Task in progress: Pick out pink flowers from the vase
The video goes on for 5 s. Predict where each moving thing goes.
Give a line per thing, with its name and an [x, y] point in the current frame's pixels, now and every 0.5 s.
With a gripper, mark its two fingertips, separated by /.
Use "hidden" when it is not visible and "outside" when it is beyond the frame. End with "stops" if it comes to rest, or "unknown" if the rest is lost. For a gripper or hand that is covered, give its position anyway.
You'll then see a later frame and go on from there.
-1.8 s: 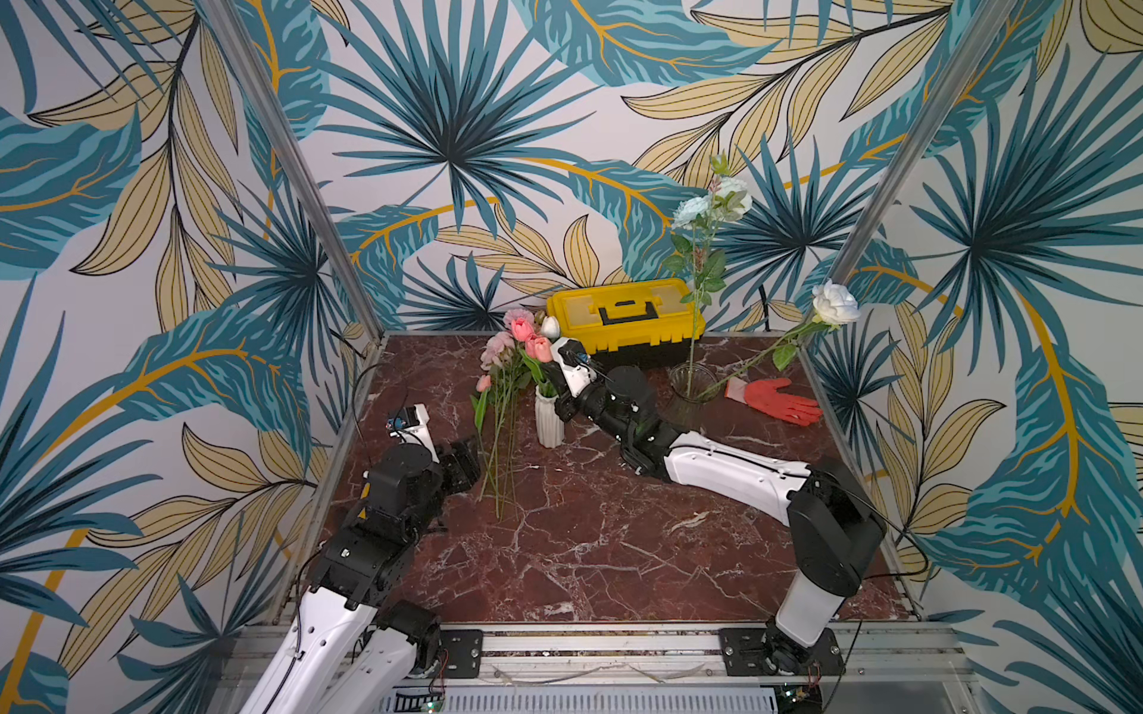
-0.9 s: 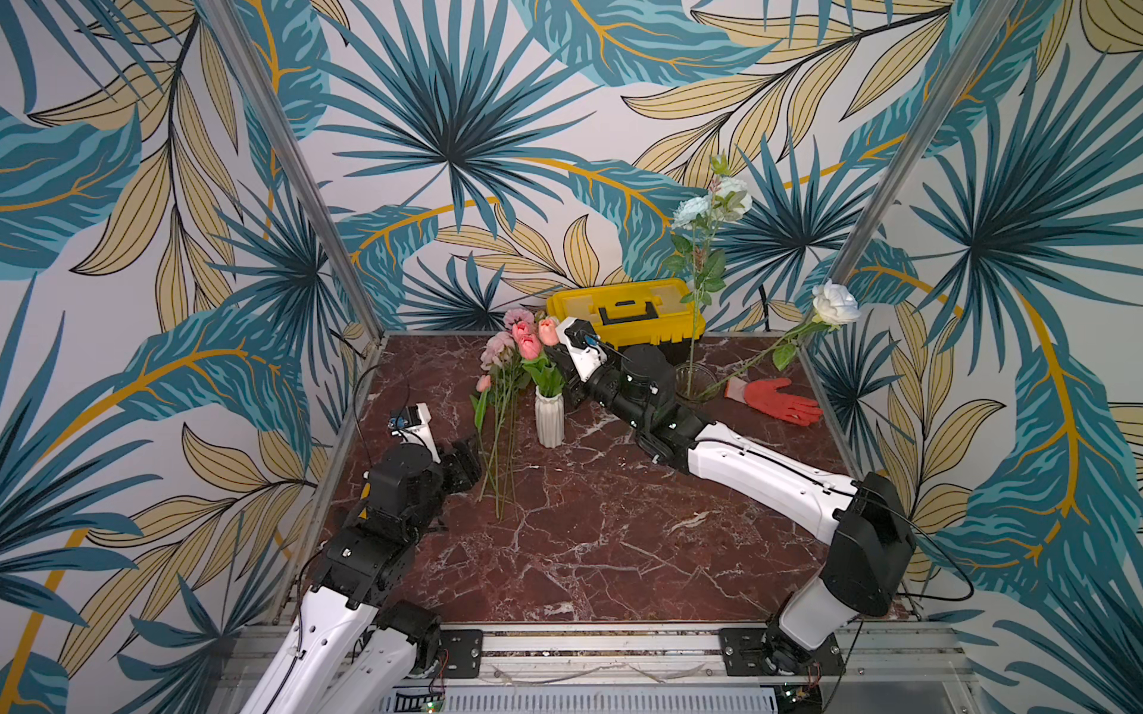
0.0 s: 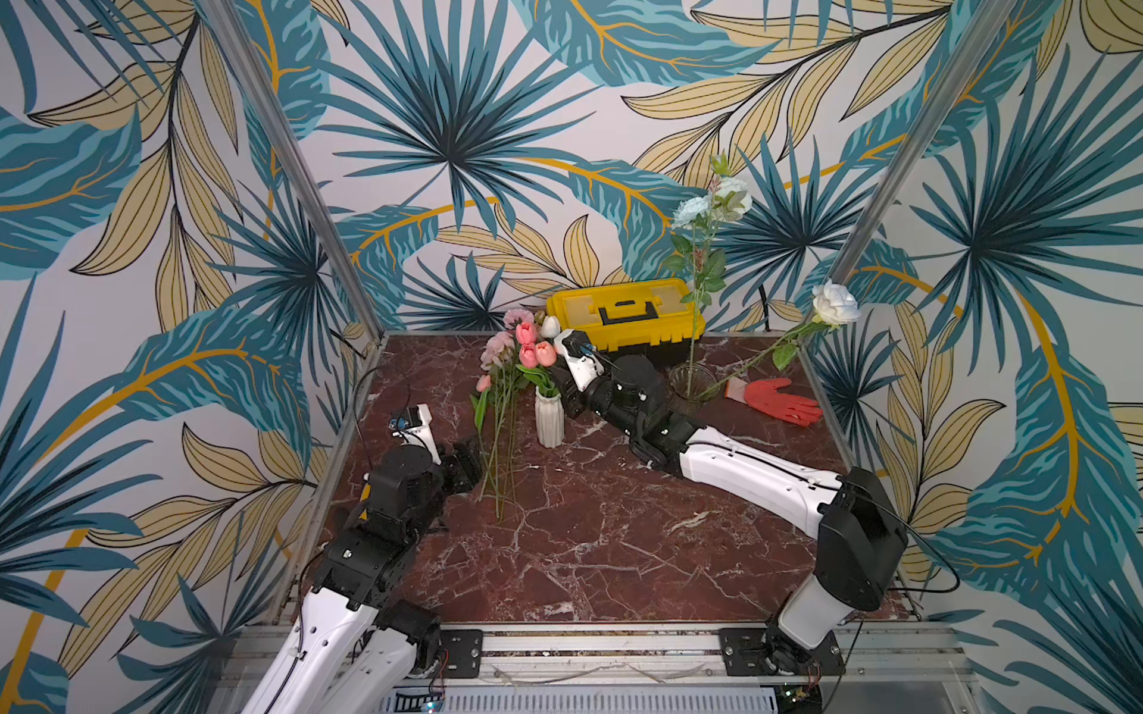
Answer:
robot's right gripper: [545, 365]/[554, 357] [546, 382]/[557, 373] [547, 385]/[553, 380] [553, 378]/[559, 373] [555, 380]/[563, 374] [558, 386]/[565, 381] [546, 377]/[554, 371] [556, 365]/[559, 363] [552, 366]/[553, 365] [557, 361]/[558, 360] [561, 353]/[562, 352]

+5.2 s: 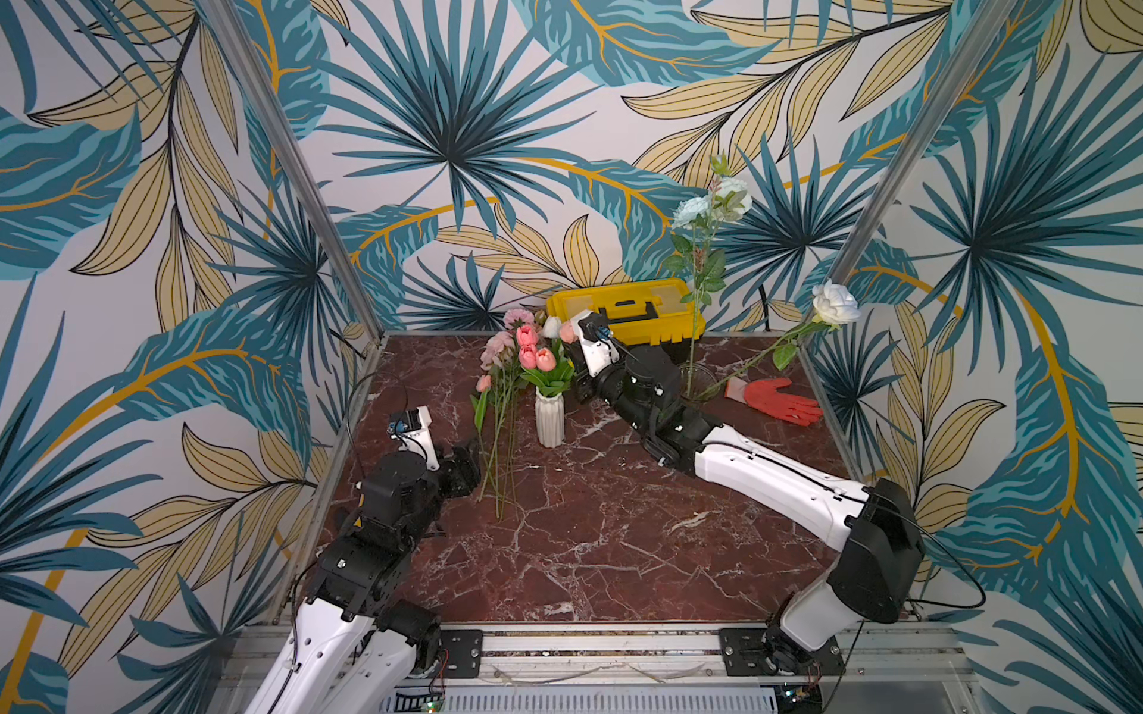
pale pink tulip: [563, 355] [595, 314] [630, 346] [615, 407] [618, 407] [610, 399] [494, 341] [454, 372] [460, 399] [470, 412] [471, 414]
robot's left gripper: [445, 445]/[477, 439] [468, 438]/[501, 442] [527, 420]/[552, 441] [574, 417]/[592, 449] [590, 433]/[593, 440] [586, 432]/[586, 433] [498, 390]/[499, 390] [462, 420]/[463, 420] [477, 440]/[477, 440] [480, 444]/[483, 443] [473, 442]/[484, 433]
robot's right gripper: [565, 341]/[566, 340] [592, 305]/[593, 304] [625, 337]/[626, 336] [608, 406]/[609, 405] [609, 406]/[610, 405] [608, 411]/[614, 400] [628, 420]/[641, 399] [632, 423]/[645, 403] [628, 431]/[641, 412] stops

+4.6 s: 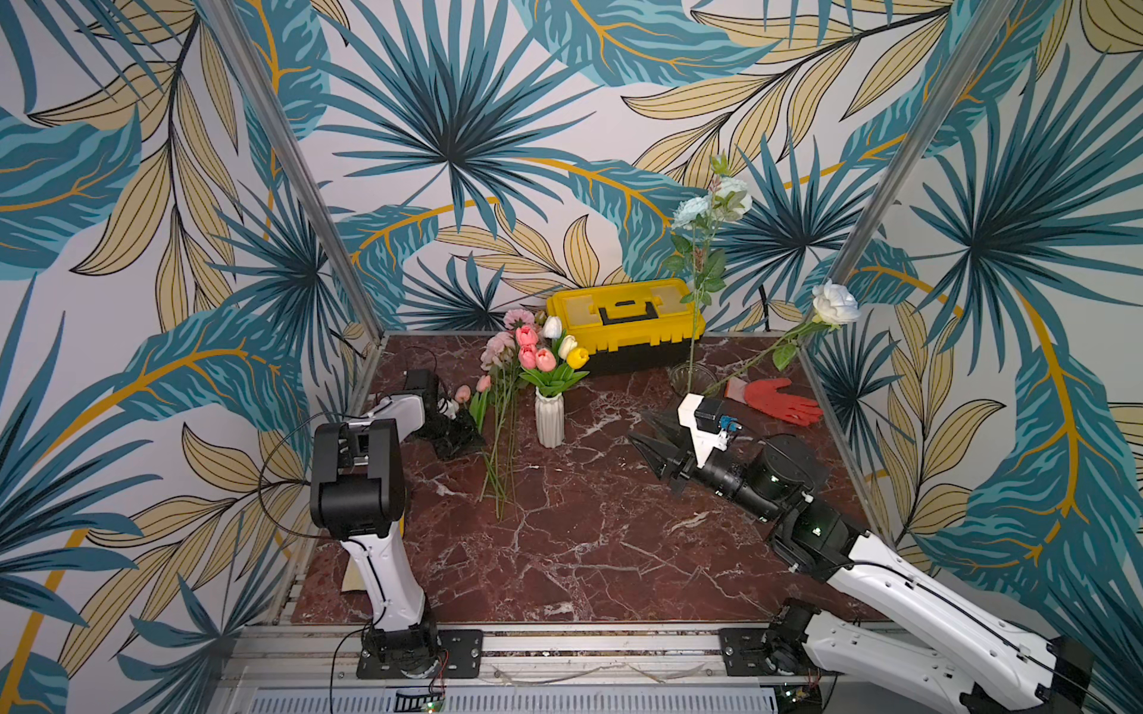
salmon pink tulip: [546, 375] [546, 375] [546, 375] [546, 375] [546, 375] [547, 373] [549, 370] [550, 367] [553, 360] [558, 347] [569, 319]
robot's left gripper: [480, 447]/[485, 442] [466, 424]/[479, 415] [467, 437]/[485, 430] [447, 453]/[471, 441] [437, 456]/[465, 445] [433, 456]/[462, 444] [432, 456]/[461, 444] [428, 455]/[457, 443] [428, 455]/[457, 444] [426, 455]/[456, 443] [443, 447]/[474, 441]
robot's right gripper: [627, 432]/[641, 414] [626, 431]/[639, 415] [583, 424]/[593, 410] [546, 385]/[558, 373] [541, 376]/[549, 369] [546, 368]/[548, 366] [550, 363]/[551, 362] [547, 362]/[548, 362] [555, 352]/[556, 351] [558, 339]/[558, 338] [582, 300]/[583, 299]

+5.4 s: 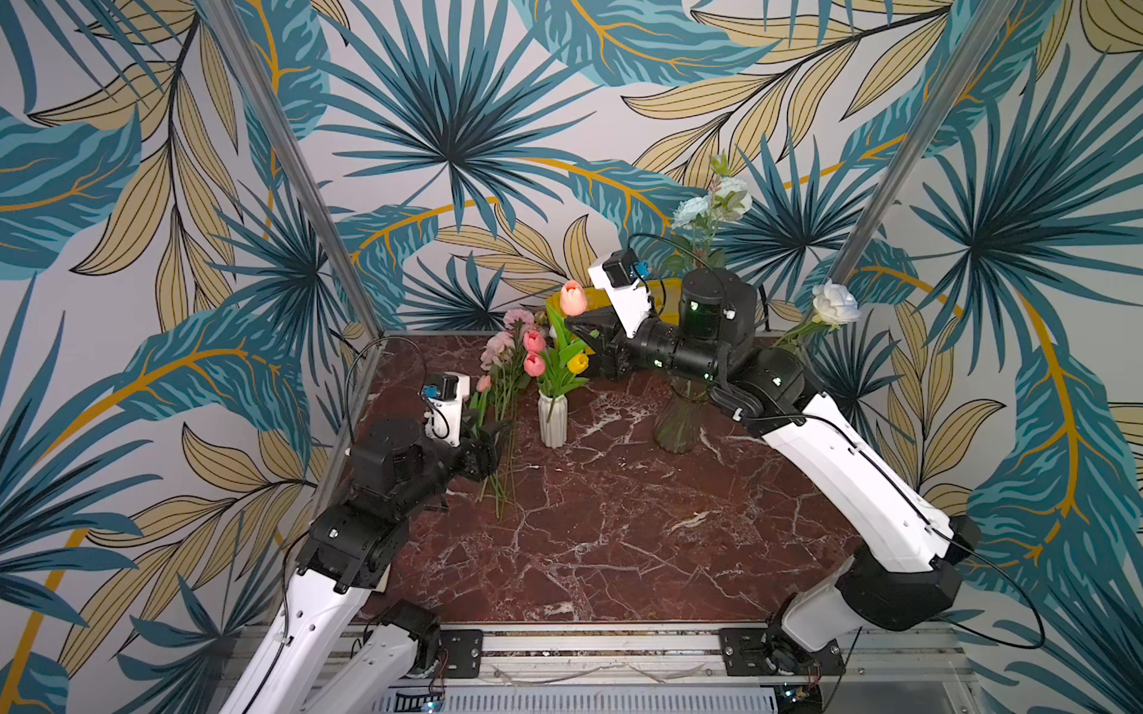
salmon pink tulip: [564, 330] [536, 342] [517, 333] [518, 332] [505, 320] [463, 355] [471, 398] [476, 405] stops
robot's left gripper: [483, 412]/[512, 422] [489, 403]/[520, 426] [478, 386]/[506, 405] [501, 388]/[503, 389] [504, 388]/[505, 389] [473, 414]/[475, 414] [492, 446]/[493, 445] [494, 449]/[496, 448] [486, 449]/[491, 446] [487, 413]/[501, 410] [481, 419]/[501, 414]
robot's right gripper: [566, 322]/[567, 321] [527, 303]/[528, 302] [515, 320]/[516, 319] [518, 321]/[518, 320] [513, 331]/[523, 316] [570, 301]/[588, 288] [590, 282]/[611, 272] [590, 283]/[610, 273] [591, 284]/[608, 274] [571, 352]/[579, 338] [542, 407]/[552, 386]

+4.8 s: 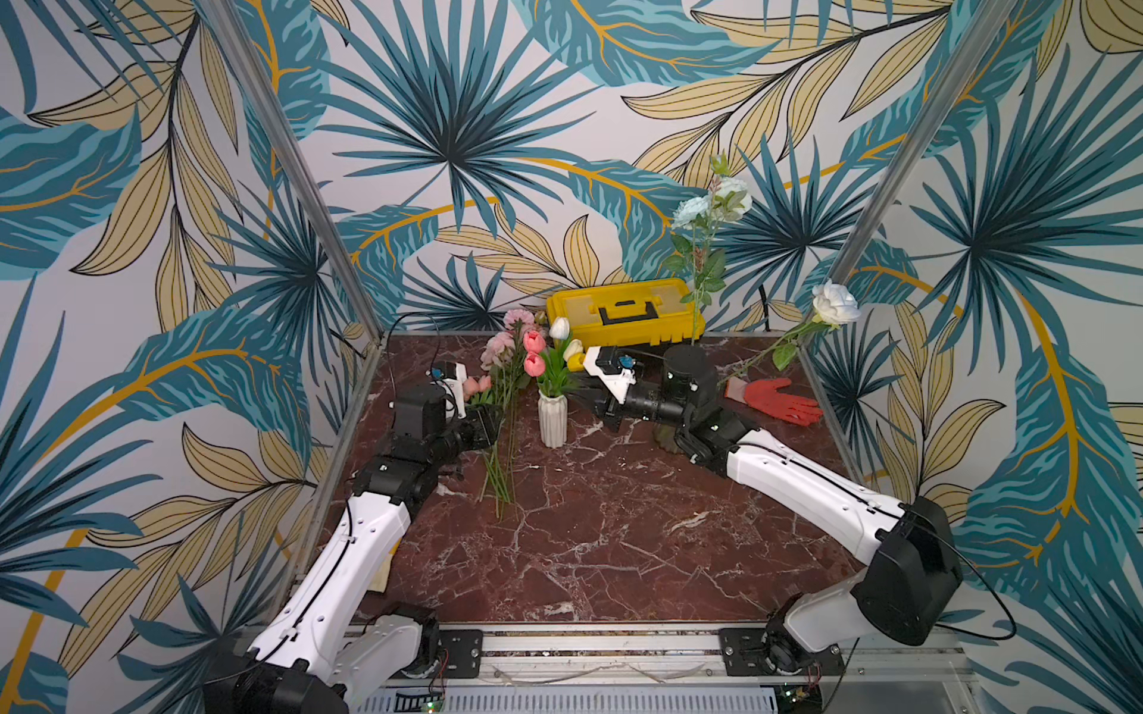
bright pink tulip: [543, 378] [543, 378] [543, 378] [541, 378] [543, 377] [548, 368] [554, 353] [571, 327] [588, 322] [580, 351] [567, 353]
robot's left gripper: [484, 413]/[502, 410] [475, 423]/[496, 415] [483, 423]/[505, 417] [481, 429]/[504, 423] [481, 430]/[504, 424] [481, 428]/[505, 424] [489, 422]/[513, 420] [499, 404]/[523, 410] [528, 396]/[551, 414] [554, 402]/[568, 418] [563, 408]/[564, 409]
robot's right gripper: [561, 390]/[566, 377] [544, 403]/[560, 385] [536, 390]/[551, 376] [529, 372]/[539, 363] [534, 368]/[536, 366] [543, 355]/[544, 354] [547, 336]/[548, 335] [564, 305]/[566, 304] [579, 316]/[580, 315] [571, 354]/[571, 352] [571, 351]/[575, 346]

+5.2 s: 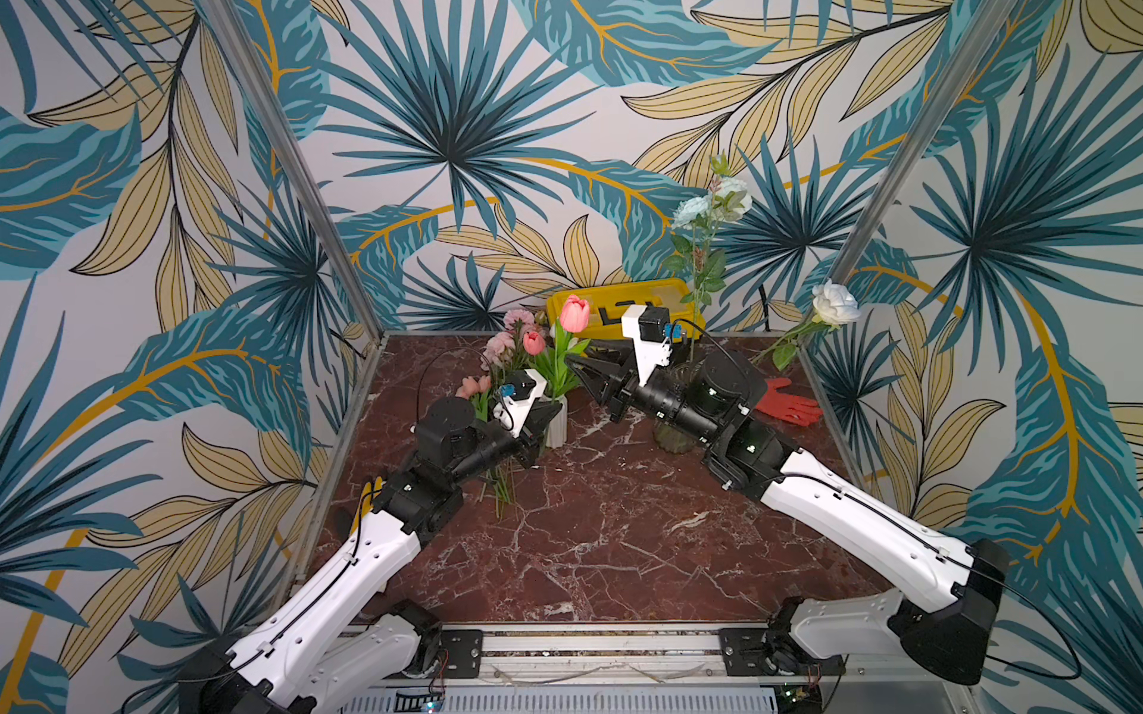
bright pink tulip: [563, 350] [455, 350] [461, 377] [467, 403] [470, 416] stops
robot's left gripper: [558, 404]/[559, 405] [490, 415]/[491, 415] [495, 456]/[495, 456] [493, 456]/[494, 455] [489, 463]/[496, 456] [474, 448]/[485, 439] [462, 443]/[480, 434] [453, 443]/[475, 434] stops
robot's right gripper: [567, 357]/[578, 343] [594, 368]/[609, 351] [595, 376]/[611, 360] [595, 383]/[611, 366] [596, 383]/[612, 367] [596, 392]/[609, 379] [550, 403]/[561, 393] [533, 369]/[541, 364] [532, 360]/[539, 356] stops

